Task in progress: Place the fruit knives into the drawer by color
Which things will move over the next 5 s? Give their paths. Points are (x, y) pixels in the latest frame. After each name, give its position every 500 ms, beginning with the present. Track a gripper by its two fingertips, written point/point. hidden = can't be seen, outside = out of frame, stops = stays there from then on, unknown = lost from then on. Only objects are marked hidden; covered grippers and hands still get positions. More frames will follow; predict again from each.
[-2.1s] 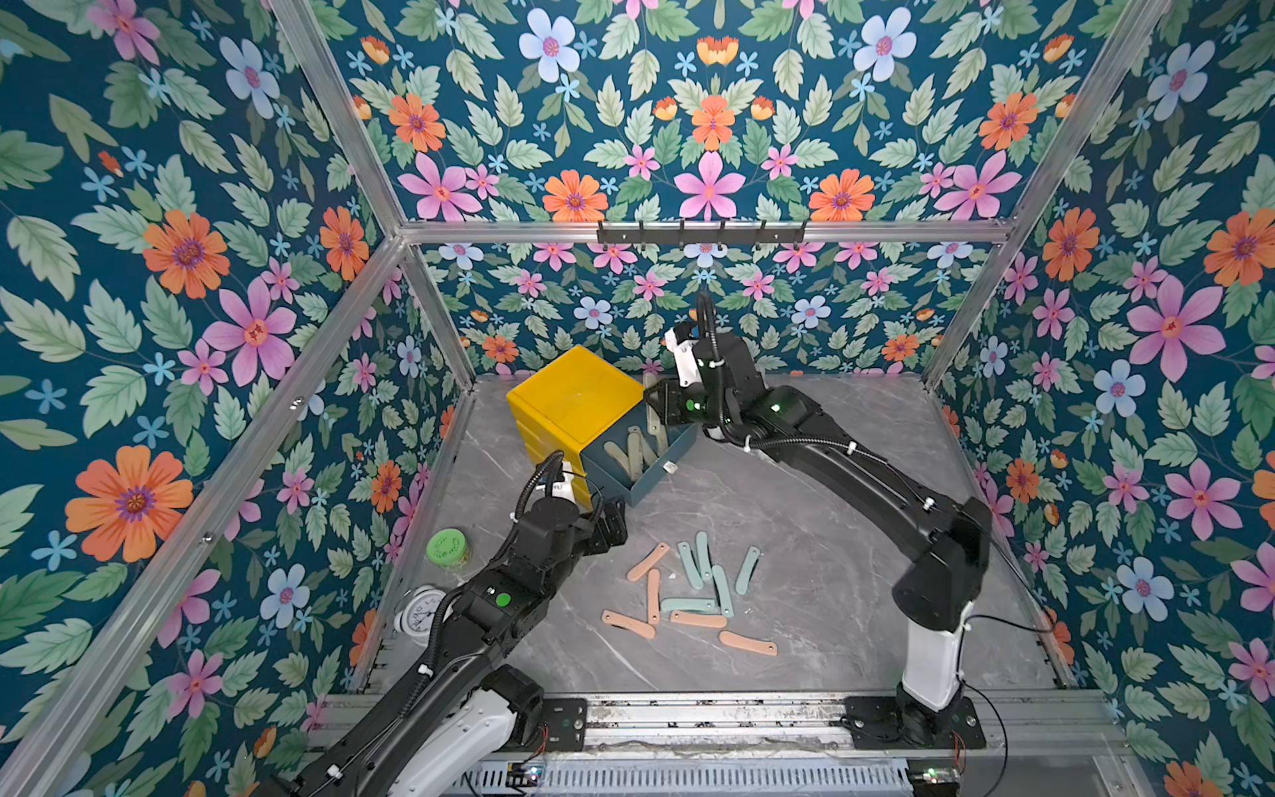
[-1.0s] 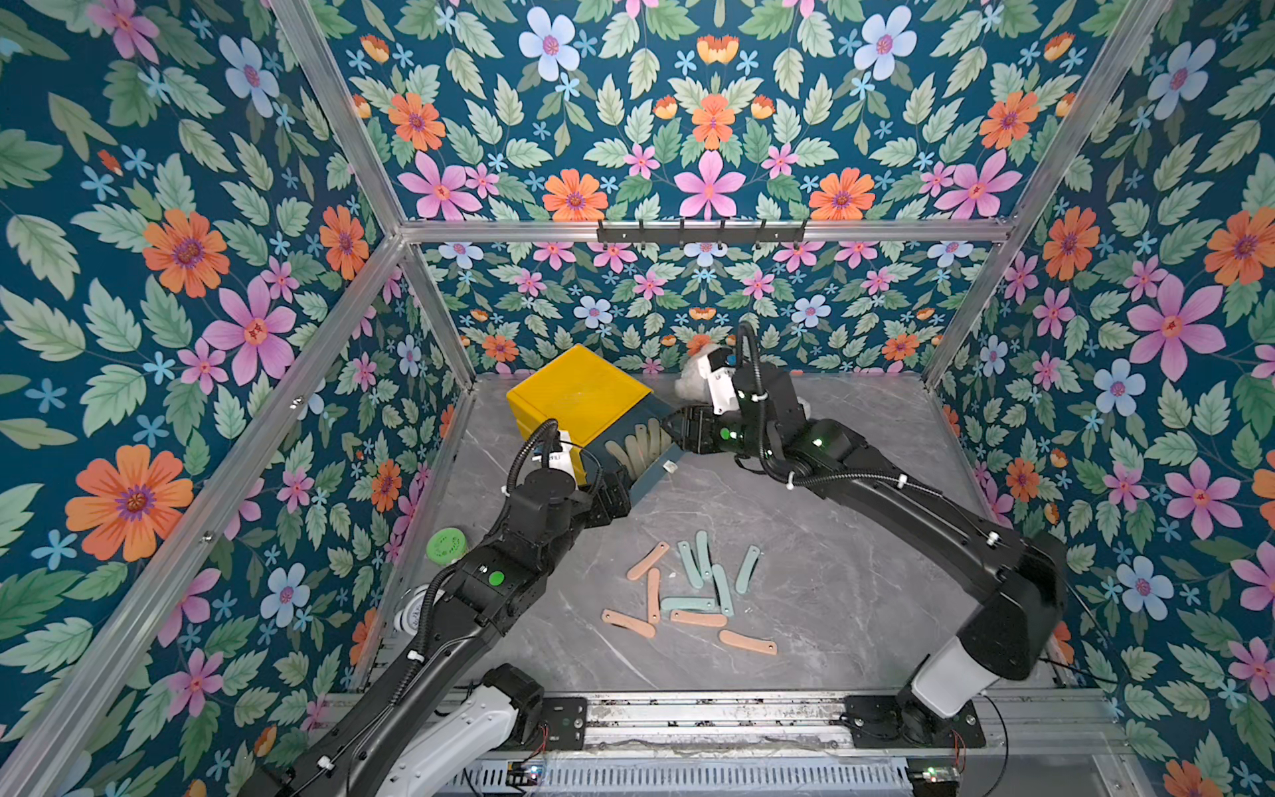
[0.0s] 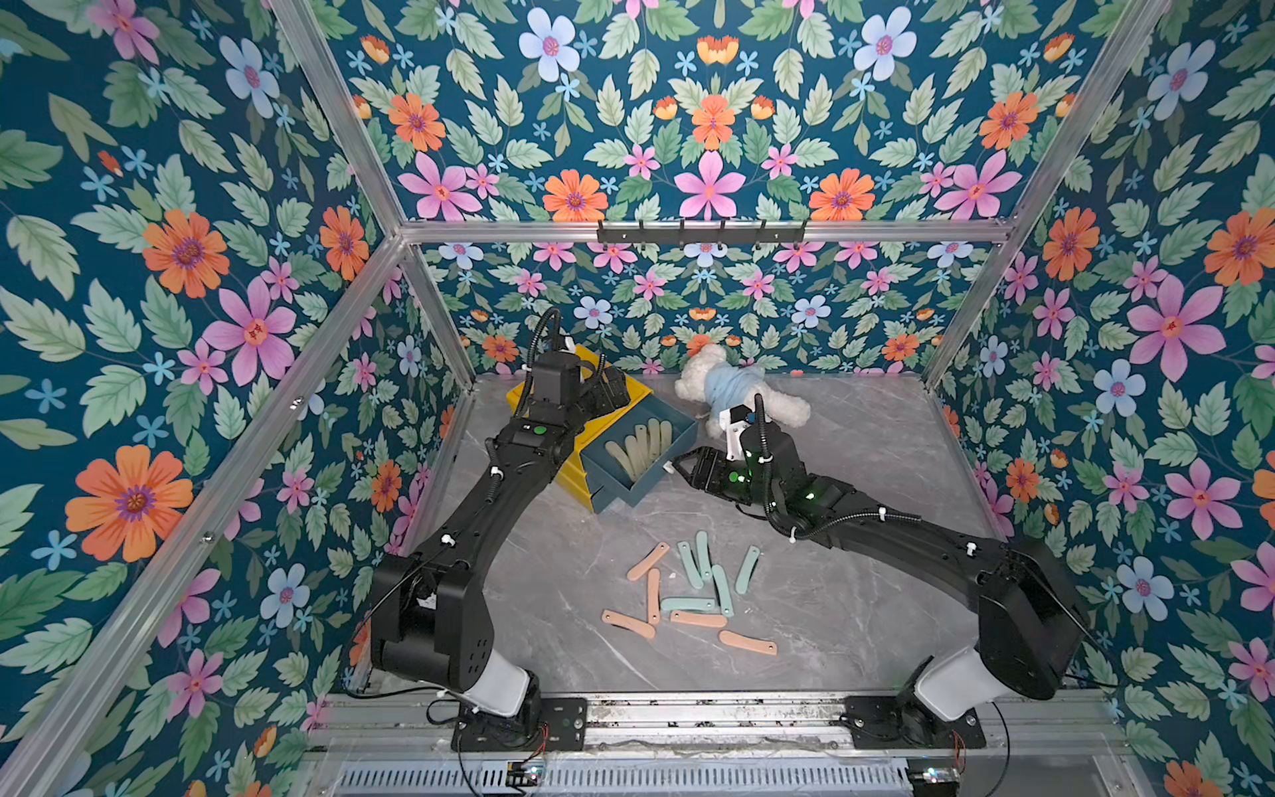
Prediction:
teal top drawer: (640, 448) (630, 440) (616, 434) stops
left gripper: (604, 365)/(624, 375) (604, 371)/(626, 381) (604, 373)/(626, 383) (606, 373)/(628, 383) (606, 373)/(628, 383) (606, 373)/(628, 383) (604, 373)/(626, 383) (600, 373)/(622, 383) (593, 398)/(617, 400) (592, 478)/(611, 476) (596, 504)/(614, 505)
right gripper: (671, 460)/(675, 466) (647, 450)/(651, 456) (622, 434)/(626, 440) (626, 448)/(632, 458) (618, 450)/(626, 462) (629, 461)/(633, 465) (642, 473)/(646, 478) (653, 486)/(657, 491) (699, 518)/(707, 529) (732, 552)/(746, 559) (740, 563)/(757, 567)

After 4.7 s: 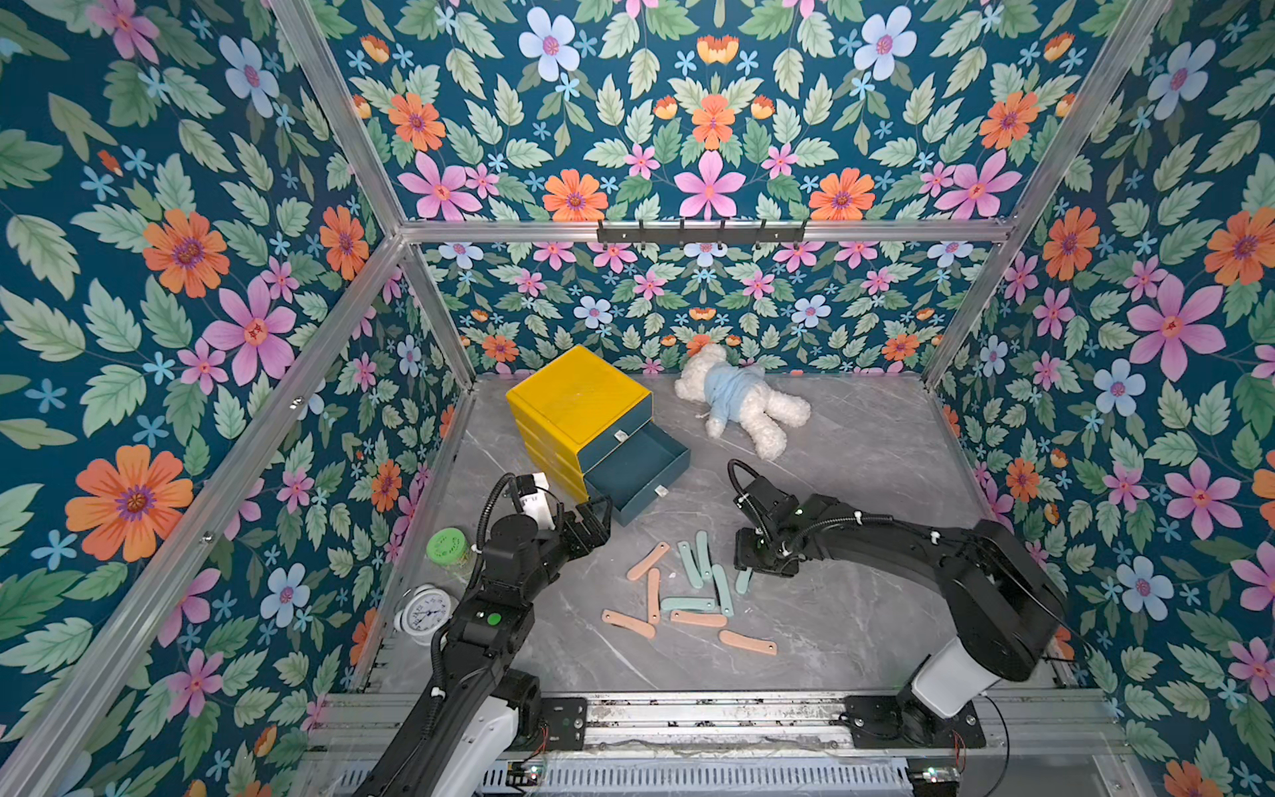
mint green fruit knife: (747, 570) (753, 571) (754, 557) (705, 484) (659, 460) (641, 468) stops
left gripper: (594, 500)/(612, 500) (598, 508)/(616, 509) (600, 506)/(618, 507) (600, 503)/(618, 503) (601, 502)/(619, 502) (642, 509)/(661, 510) (707, 540)/(727, 541) (723, 577)/(743, 578) (713, 591)/(738, 595) stops
right gripper: (735, 562)/(755, 568) (744, 565)/(760, 566) (747, 554)/(760, 554) (699, 480)/(706, 487) (661, 436)/(667, 451) (684, 445)/(694, 464) (755, 488)/(766, 509) (795, 520)/(805, 542) (804, 526)/(814, 550) stops

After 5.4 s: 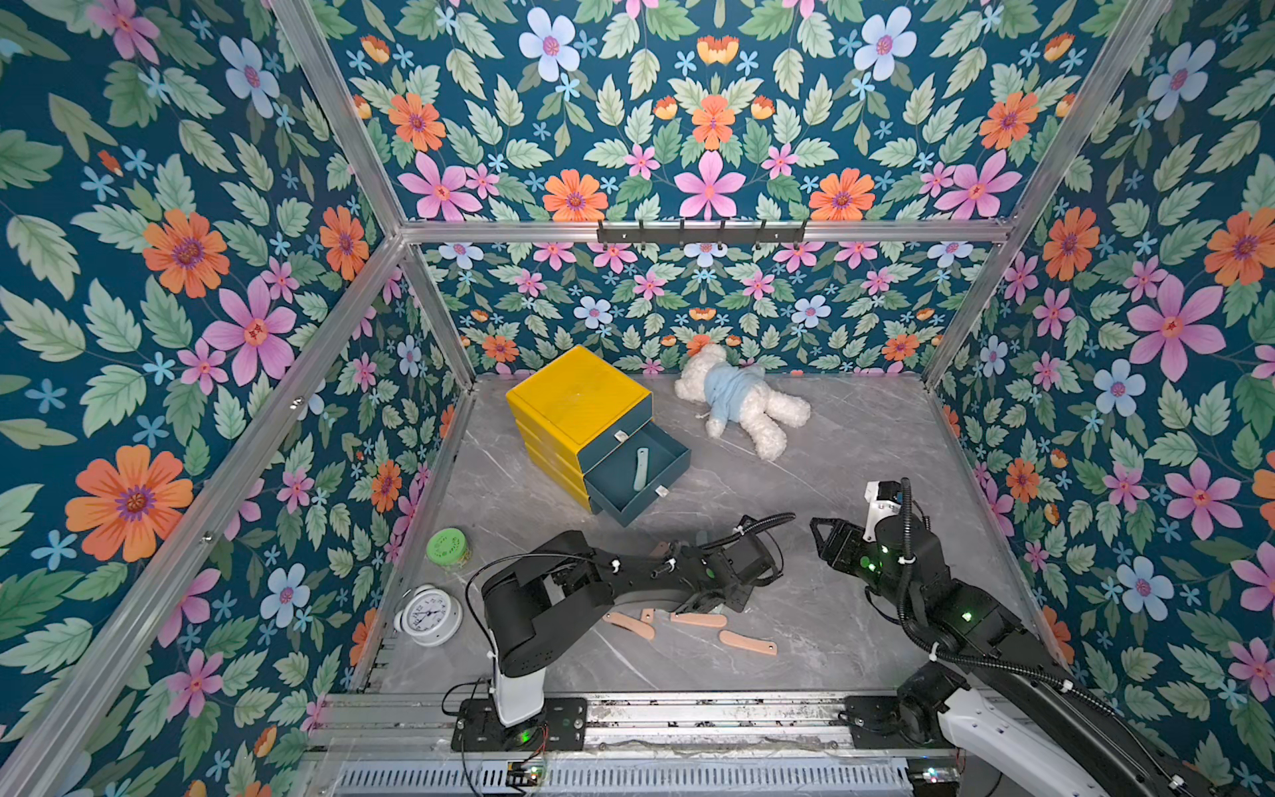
mint green fruit knife: hidden hidden (713, 528) hidden hidden (659, 464) stops
left gripper: (715, 586)/(727, 588) (713, 548)/(725, 550) (690, 497)/(702, 499) (656, 456)/(671, 459) (649, 461)/(671, 466) (641, 469)/(660, 465) (619, 512)/(637, 507) (612, 523)/(630, 519) stops
right gripper: (809, 518)/(819, 544) (810, 517)/(820, 543) (810, 517)/(820, 542) (805, 519)/(815, 543) (791, 523)/(803, 546) (733, 534)/(743, 554) (702, 549)/(714, 562) (697, 557)/(709, 565) (697, 562)/(709, 567) (710, 563)/(722, 565) (739, 555)/(751, 555)

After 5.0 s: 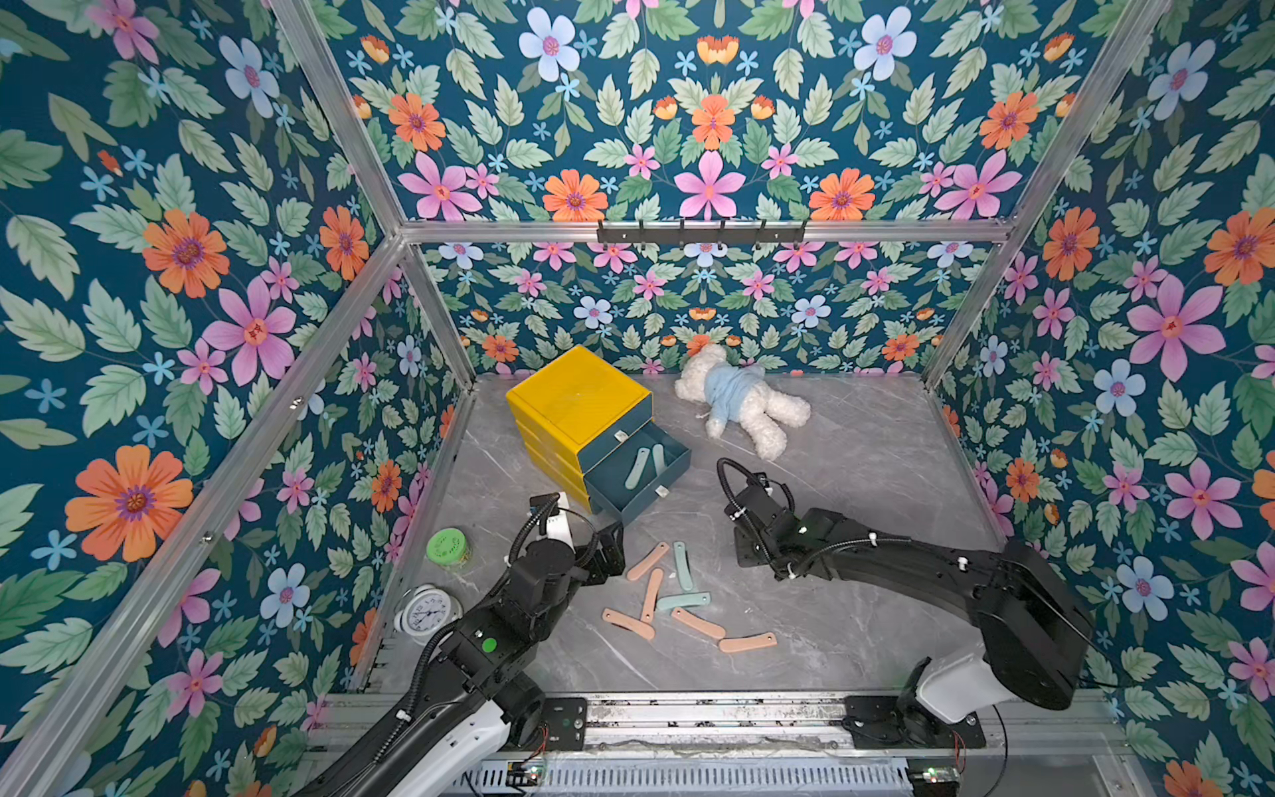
mint green fruit knife: hidden (669, 442) (660, 451) (643, 467) stops
left gripper: (604, 528)/(622, 524) (605, 529)/(623, 525) (608, 529)/(626, 525) (611, 526)/(631, 522) (651, 541)/(672, 541) (676, 572)/(696, 572) (677, 576)/(701, 578) (673, 573)/(699, 576) (674, 570)/(698, 574) (680, 572)/(693, 574) (682, 563)/(694, 565)
right gripper: (739, 558)/(751, 558) (701, 491)/(710, 496) (664, 443)/(671, 456) (658, 433)/(666, 451) (721, 498)/(740, 525) (760, 528)/(777, 558) (769, 532)/(786, 565) (778, 535)/(795, 570) stops

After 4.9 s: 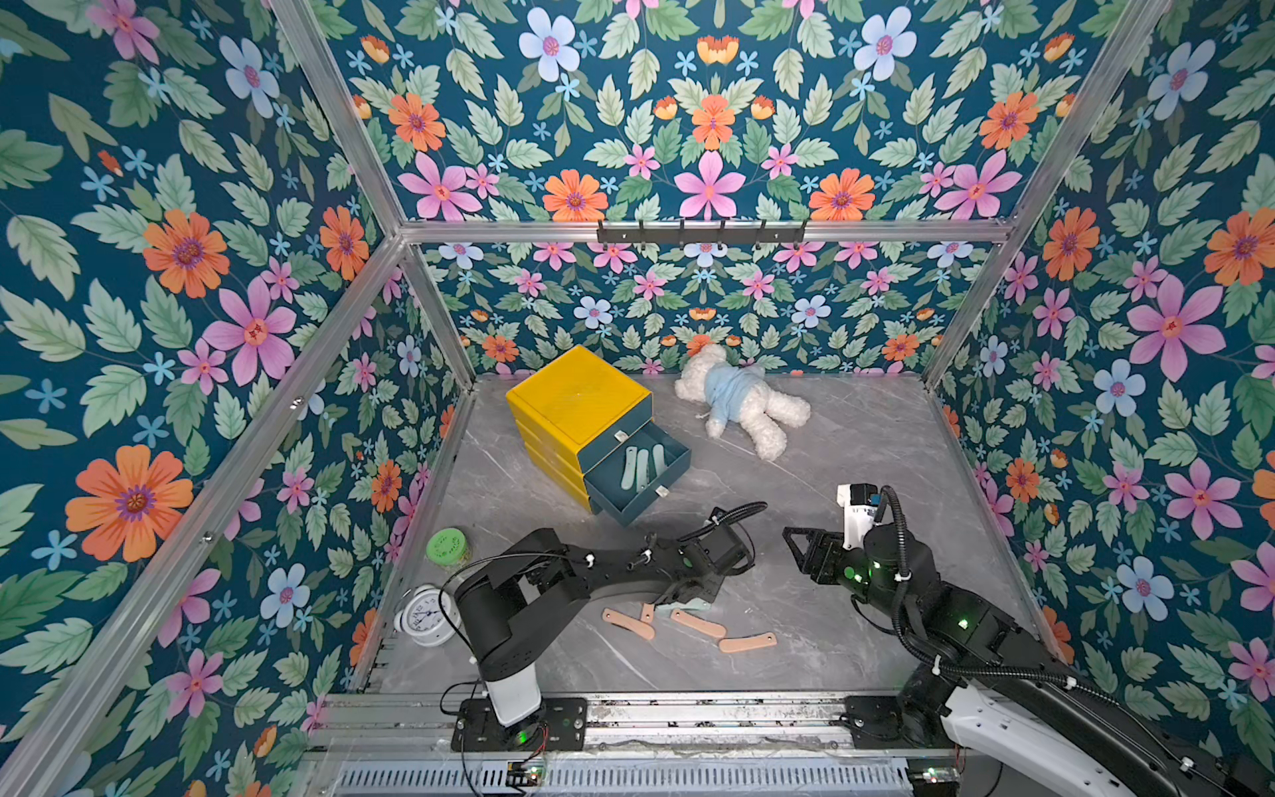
mint green fruit knife: (685, 604) (683, 604) (683, 604) (683, 604) (683, 604) (683, 604) hidden hidden hidden hidden (703, 546)
left gripper: (681, 572)/(693, 574) (685, 506)/(697, 508) (650, 471)/(662, 475) (647, 450)/(667, 459) (620, 486)/(639, 488) (598, 508)/(616, 510) (576, 506)/(592, 502) (558, 500)/(572, 492) (560, 502)/(576, 494) stops
right gripper: (783, 528)/(799, 566) (783, 526)/(799, 562) (778, 526)/(796, 562) (769, 531)/(787, 563) (719, 561)/(736, 581) (683, 592)/(699, 616) (667, 596)/(683, 620) (659, 604)/(673, 622) (681, 594)/(691, 606) (689, 590)/(699, 602) (699, 560)/(709, 572)

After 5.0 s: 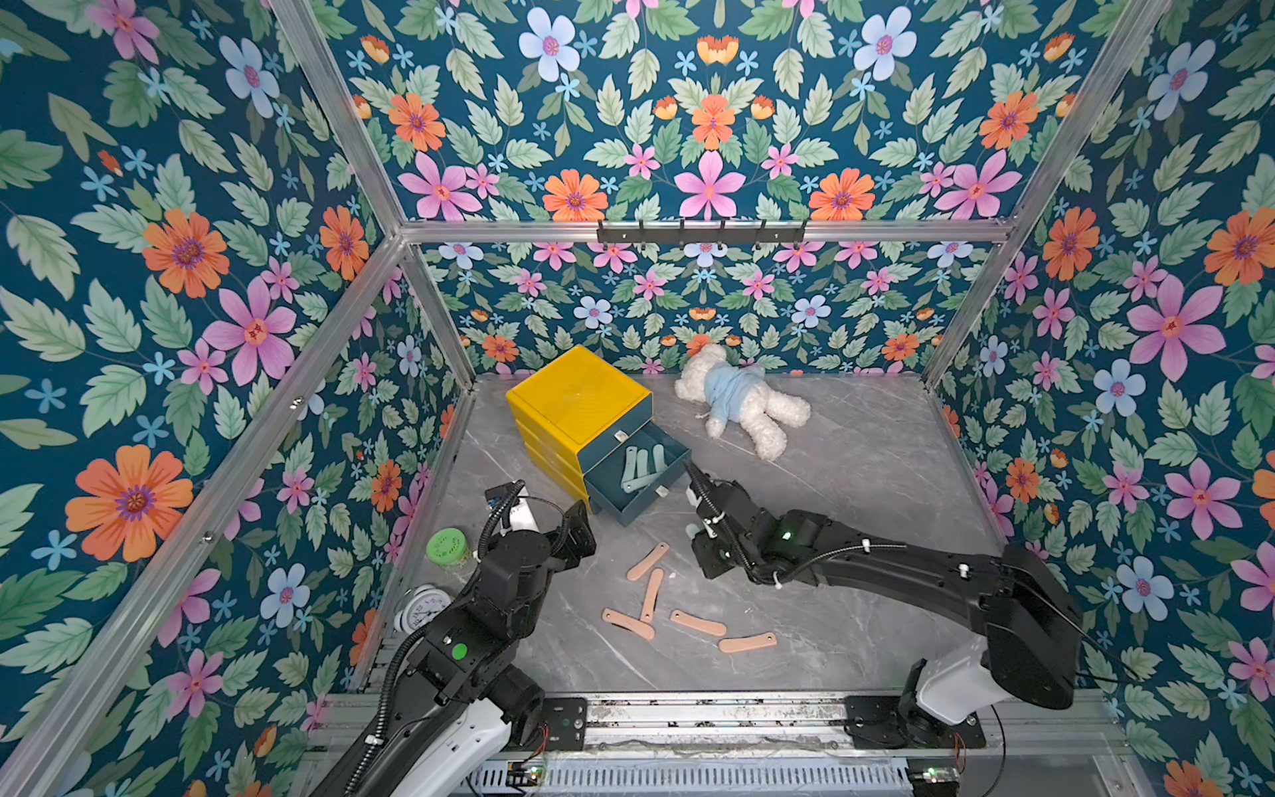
mint green fruit knife: (703, 546) (666, 483) (634, 470) (614, 478) (614, 478) (608, 470) hidden hidden hidden hidden hidden
left gripper: (568, 508)/(582, 500) (571, 512)/(585, 504) (574, 510)/(590, 502) (616, 414)/(632, 408) (610, 379)/(630, 391) stops
right gripper: (699, 560)/(709, 572) (661, 469)/(669, 482) (634, 436)/(643, 456) (669, 464)/(679, 482) (679, 488)/(685, 496) (645, 472)/(651, 480) (622, 452)/(628, 460) (632, 466)/(639, 475) (622, 471)/(632, 483) (632, 483)/(638, 489) (643, 494)/(649, 500)

